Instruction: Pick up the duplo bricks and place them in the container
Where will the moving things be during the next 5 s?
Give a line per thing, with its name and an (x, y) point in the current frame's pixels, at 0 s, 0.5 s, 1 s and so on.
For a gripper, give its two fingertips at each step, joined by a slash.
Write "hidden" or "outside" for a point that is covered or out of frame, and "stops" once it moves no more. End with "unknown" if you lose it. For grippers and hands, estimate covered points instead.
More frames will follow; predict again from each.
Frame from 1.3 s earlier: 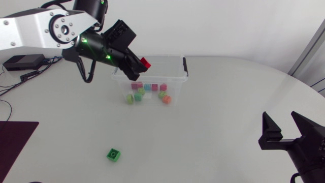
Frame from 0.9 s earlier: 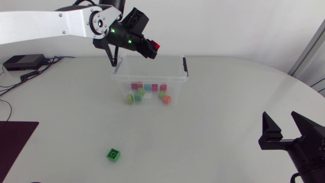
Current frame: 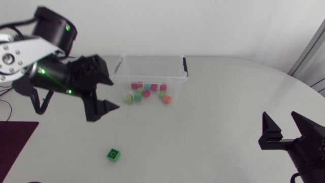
green duplo brick: (114, 155) (114, 155) (114, 155) (114, 154) (127, 118) (141, 68) (150, 68) (156, 98) stops
robot's left gripper: (113, 88)/(119, 112) (114, 138)/(105, 163) (116, 149)/(105, 171) (116, 152)/(112, 161) (125, 121)/(123, 130) (143, 64)/(147, 71) (146, 55)/(151, 59) (131, 41)/(147, 52) (56, 30)/(81, 40) (33, 49)/(63, 57) (27, 78)/(60, 86)

